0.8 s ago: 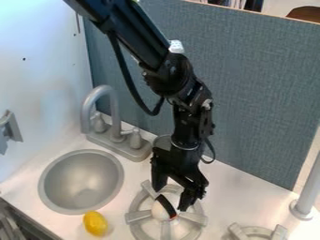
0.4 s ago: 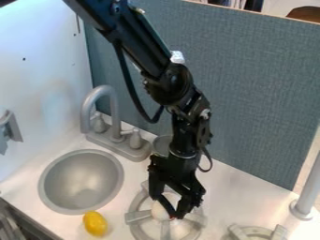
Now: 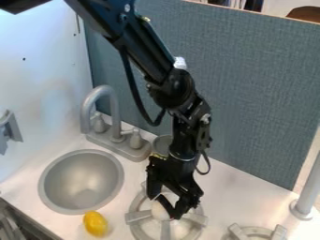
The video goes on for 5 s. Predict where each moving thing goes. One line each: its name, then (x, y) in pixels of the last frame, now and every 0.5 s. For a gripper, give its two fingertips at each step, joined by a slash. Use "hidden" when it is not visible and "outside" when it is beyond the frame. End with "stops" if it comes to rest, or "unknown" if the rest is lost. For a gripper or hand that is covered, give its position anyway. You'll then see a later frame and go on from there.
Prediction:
white and black toy sushi: (164, 208) (164, 208) (162, 208) (160, 206) (185, 197) (208, 219) hidden hidden hidden hidden hidden
black robot gripper: (151, 199)/(177, 219) (146, 198)/(169, 218) (148, 204)/(167, 219) (148, 205)/(164, 218) (173, 196)/(190, 210) (196, 216)/(215, 232) outside outside outside outside (215, 212)/(247, 236)

